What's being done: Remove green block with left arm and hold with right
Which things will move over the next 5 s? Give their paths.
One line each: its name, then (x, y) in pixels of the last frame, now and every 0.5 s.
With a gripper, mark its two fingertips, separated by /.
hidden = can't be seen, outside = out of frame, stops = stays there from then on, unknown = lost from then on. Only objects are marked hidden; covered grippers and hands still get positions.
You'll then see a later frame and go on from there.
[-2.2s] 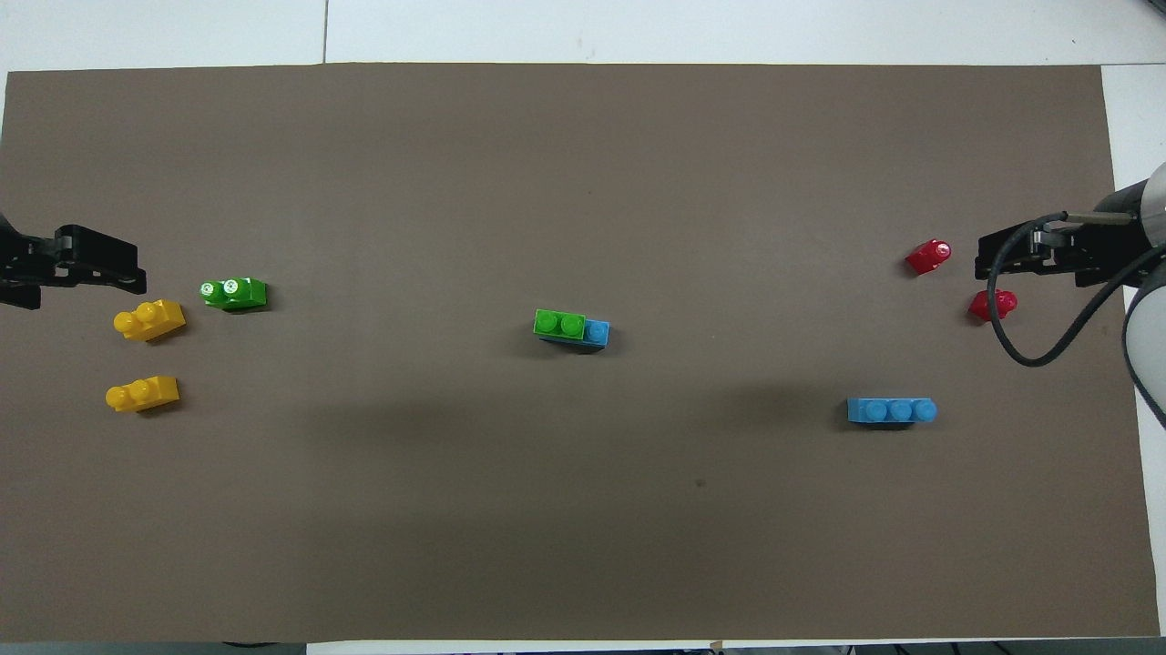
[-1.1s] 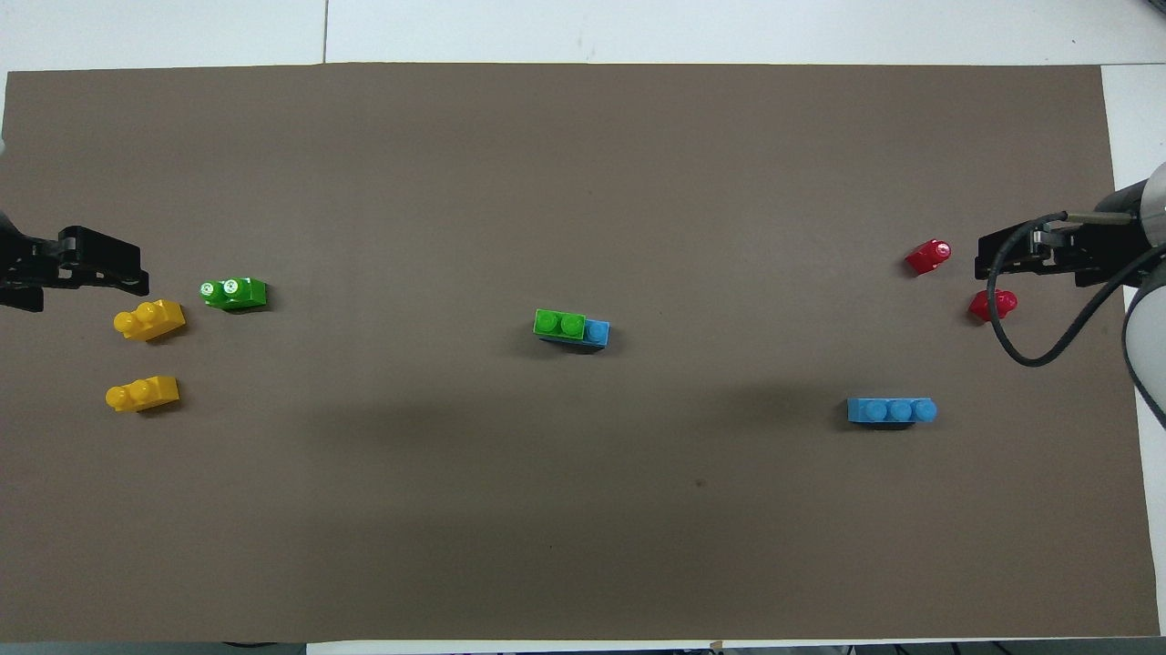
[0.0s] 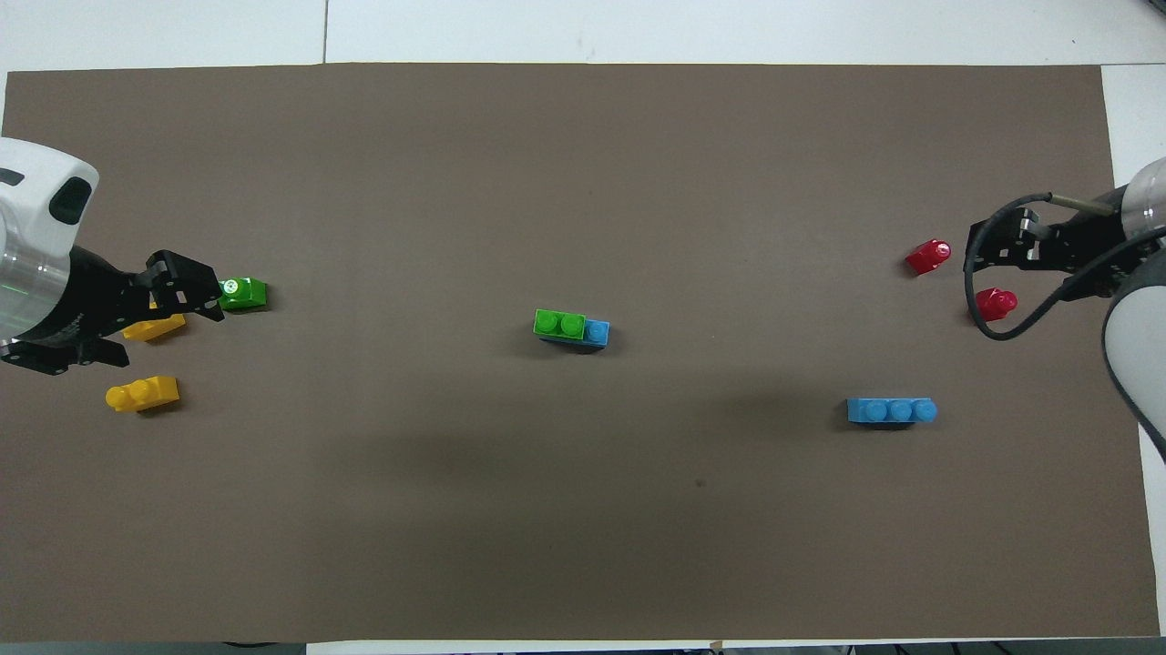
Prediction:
robot's left gripper: (211, 309)/(122, 352) (289, 302)/(224, 367) (354, 283)/(325, 363) (407, 275)/(401, 353) (487, 280)/(488, 354) (518, 286)/(520, 354) (525, 279)/(528, 346) (539, 286)/(542, 352) (543, 288)/(547, 353) stops
robot's right gripper: (1062, 288)/(971, 261) (917, 316)/(870, 241) (755, 312)/(740, 234) (670, 323)/(667, 249) (638, 334)/(638, 263) (619, 348)/(619, 281) (600, 349)/(602, 284) (594, 354)/(597, 291) (594, 352)/(598, 291) (592, 330)/(595, 308) (592, 329)/(594, 306)

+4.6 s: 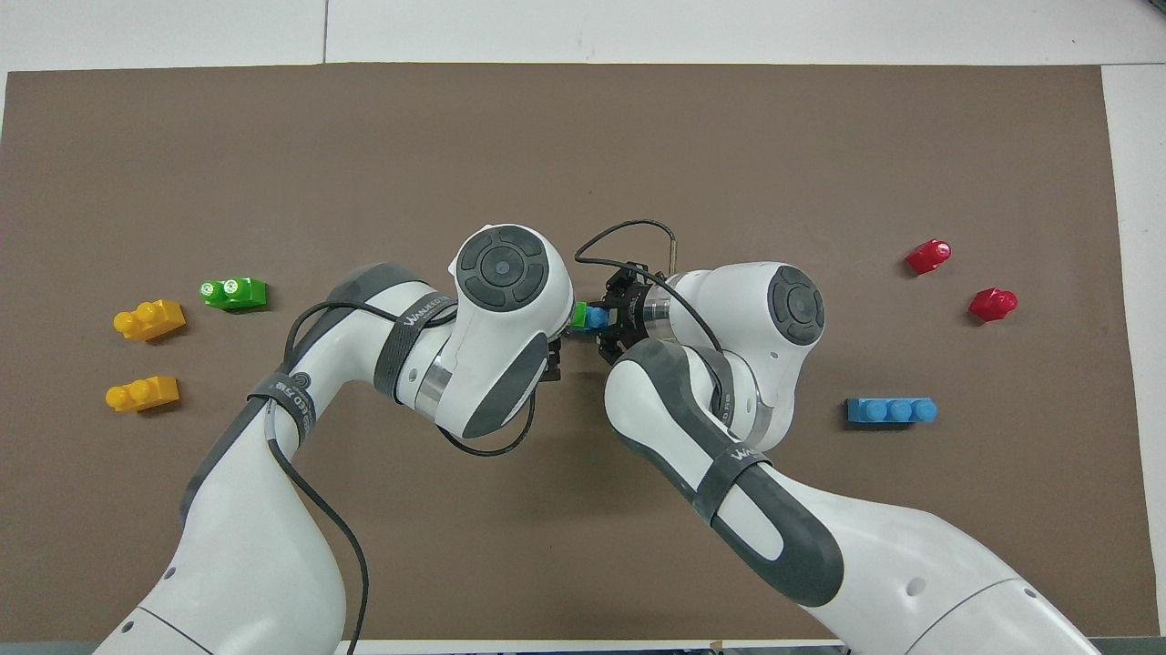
green two-stud block: (563, 315) (559, 317) (555, 318) (513, 315) (380, 321) (251, 374) (232, 381) (232, 386) (252, 388) stops
long blue block: (576, 318) (572, 320) (569, 320) (570, 317) (605, 295) (745, 270) (826, 292) (872, 311) (866, 318) stops
robot's left gripper: (543, 288)/(548, 353) (549, 292)/(552, 346) (550, 301)/(551, 326) (518, 291)/(519, 319) (360, 297)/(349, 324) (256, 357)/(230, 374) (197, 372)/(170, 379) (249, 377)/(224, 381) (263, 381)/(236, 385) (262, 358)/(195, 368) (207, 335)/(129, 347)
robot's right gripper: (593, 330)/(595, 307) (590, 329)/(592, 306) (586, 331)/(589, 308) (586, 331)/(588, 308) (613, 305)/(614, 281) (764, 277)/(762, 252) (855, 300)/(853, 276) (894, 320)/(892, 297) (884, 327)/(881, 304) (898, 331)/(890, 270) (975, 276)/(955, 201)

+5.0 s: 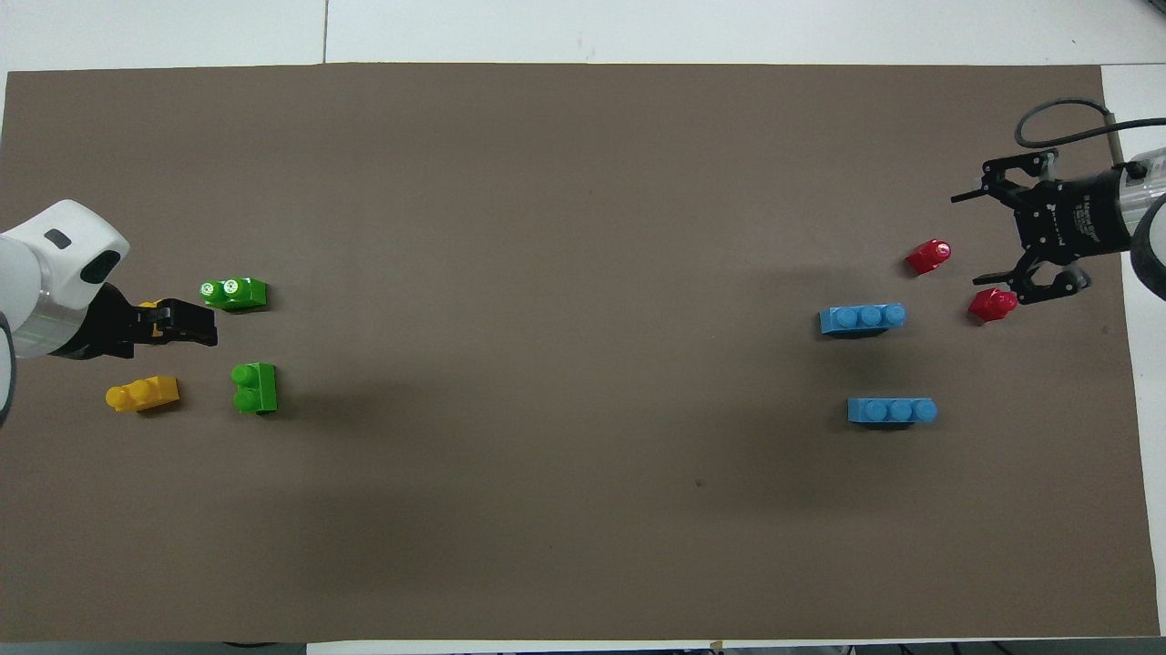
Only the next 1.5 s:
robot's left gripper: (205, 334)/(126, 346) (153, 310)/(63, 324) (142, 270)/(50, 283) (142, 266)/(49, 279)
robot's right gripper: (978, 274)/(957, 199) (1057, 242)/(980, 204) (1098, 267)/(1005, 250) (1107, 267)/(1011, 257)

